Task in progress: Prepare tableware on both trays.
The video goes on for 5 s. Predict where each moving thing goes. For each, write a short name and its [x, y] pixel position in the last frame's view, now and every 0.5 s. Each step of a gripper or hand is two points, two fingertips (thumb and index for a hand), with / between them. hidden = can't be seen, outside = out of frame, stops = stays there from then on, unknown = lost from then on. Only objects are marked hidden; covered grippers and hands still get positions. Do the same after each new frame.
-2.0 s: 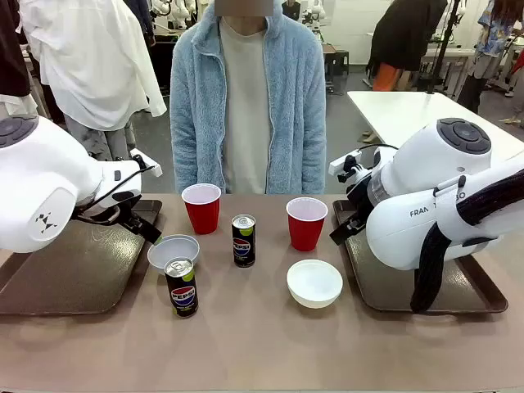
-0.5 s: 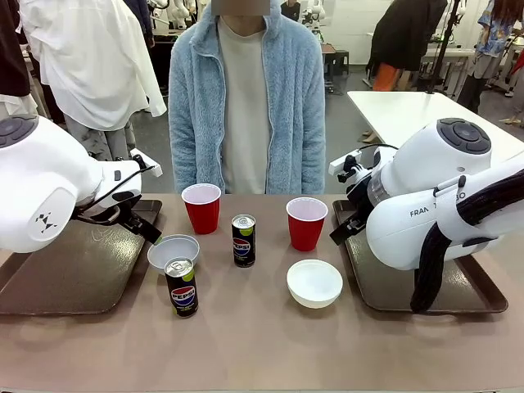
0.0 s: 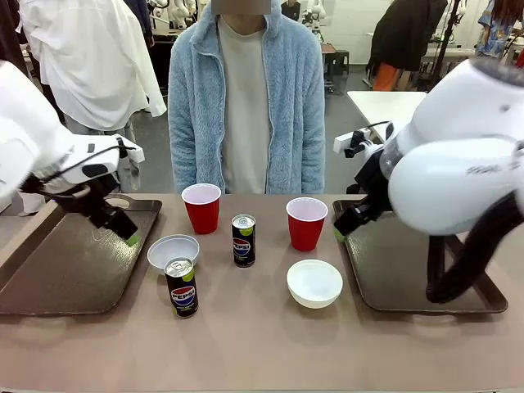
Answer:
black Pepsi can: [243, 241] [243, 241] [243, 241] [243, 241] [243, 241] [243, 241] [243, 241] [243, 241] [241, 196] [281, 175] [332, 163]
hand on the right: outside outside outside outside outside [292, 197]/[299, 203] [260, 188]/[264, 193] [234, 228]/[249, 236] [231, 188]/[244, 200] [270, 165]/[287, 177] [318, 152]/[340, 162]
robot's left gripper: [131, 243]/[102, 226] [119, 258]/[89, 244] [131, 231]/[113, 234] [74, 181]/[77, 212] [38, 198]/[37, 229] [28, 202]/[24, 232] [30, 203]/[26, 234] [65, 183]/[44, 206] [128, 205]/[91, 210] [152, 235]/[116, 229] [155, 248]/[148, 247]
robot's right gripper: [373, 220]/[342, 237] [412, 258]/[377, 273] [409, 244]/[380, 243] [486, 229]/[477, 195] outside outside stops

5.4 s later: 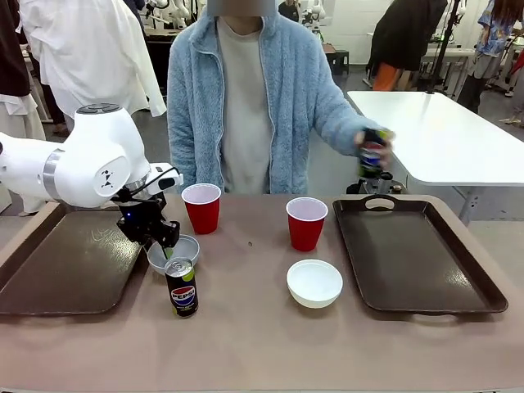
black Pepsi can: [373, 153] [399, 185] [414, 204] stops
black Pepsi can: [182, 287] [182, 287] [185, 291] [195, 306] [206, 329] [209, 333] stops
red plastic cup: [201, 208] [201, 208] [201, 208] [201, 208] [201, 208] [201, 208] [201, 207] [199, 203] [198, 200] [185, 197] [129, 199]
pale grey bowl: [174, 255] [176, 255] [166, 248] [124, 234] [62, 222] [45, 237] [46, 260] [49, 264] [52, 268] stops
hand on the left: outside outside outside outside outside outside [191, 192]/[179, 199] [198, 194]/[180, 201] [205, 195]/[181, 202] [201, 197]/[172, 203] [148, 201]/[120, 201]
hand on the right: [357, 141]/[382, 150] [385, 181]/[415, 181] [401, 205]/[435, 200] outside outside outside outside outside outside outside outside
robot's left gripper: [164, 255]/[156, 254] [160, 255]/[158, 255] [158, 251]/[156, 251] [102, 235]/[100, 235] [37, 225]/[35, 225] [26, 246]/[24, 246] [29, 266]/[27, 266] [45, 269]/[25, 271] [52, 257]/[21, 261] [47, 240]/[9, 241] [42, 232]/[2, 232]

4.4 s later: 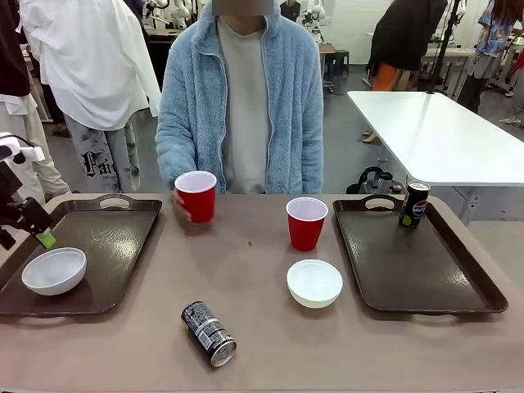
red plastic cup: [196, 196] [140, 199] [84, 201] [72, 206] stops
hand on the left: [211, 196]/[183, 203] [159, 200]/[130, 201] [106, 203]/[78, 199] [100, 209]/[69, 203] [151, 197]/[134, 200] outside outside outside outside [213, 200]/[206, 209] [217, 255]/[205, 266]
robot's left gripper: [49, 244]/[12, 245] [42, 232]/[2, 231] [43, 233]/[2, 233] [41, 207]/[11, 220] outside outside outside stops
robot's right gripper: outside outside outside outside [498, 214]/[465, 183] [431, 233]/[388, 218] [378, 238]/[337, 234] [383, 232]/[343, 226] [364, 253]/[325, 257] [356, 273]/[335, 277] [348, 276]/[340, 277]

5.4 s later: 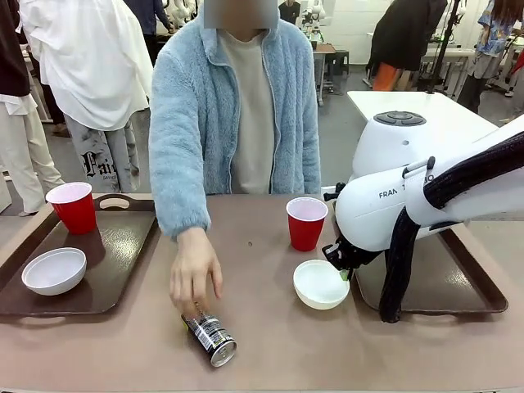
black Pepsi can: [209, 333] [215, 325] [231, 220] [205, 189] [167, 182] [129, 175] [121, 190] [114, 205] [107, 217] stops
white bowl: [321, 284] [317, 282] [315, 259] [345, 244] [382, 232] [420, 219] [418, 227] [416, 234] [414, 242] [415, 251] [415, 260]
hand on the left: [219, 298]/[204, 312] [221, 307]/[201, 334] [232, 203]/[221, 237] [208, 175]/[195, 204] [176, 173]/[156, 192] [144, 171]/[117, 180] [158, 178]/[139, 187] [171, 186]/[160, 194] [182, 192]/[178, 200] outside outside
robot's right gripper: [346, 277]/[344, 277] [344, 276]/[343, 276] [336, 248]/[335, 248] [358, 245]/[358, 245] [405, 223]/[404, 223] [450, 215]/[450, 215] [445, 233]/[444, 233] [442, 232]/[441, 232] [440, 241]/[440, 241] [451, 263]/[435, 263] [463, 252]/[428, 254]

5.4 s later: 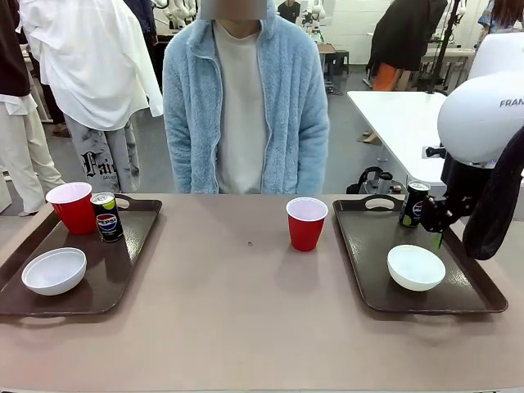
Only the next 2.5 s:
red plastic cup: [306, 223] [306, 223] [306, 223] [306, 221] [341, 201] [374, 210]
hand on the right: outside outside [293, 213]/[328, 219] [291, 210]/[326, 217] [322, 191]/[362, 199] [353, 204]/[393, 208]
robot's right gripper: [477, 240]/[436, 244] [480, 238]/[437, 243] [479, 239]/[437, 243] [464, 222]/[425, 211] [501, 157]/[493, 111] outside

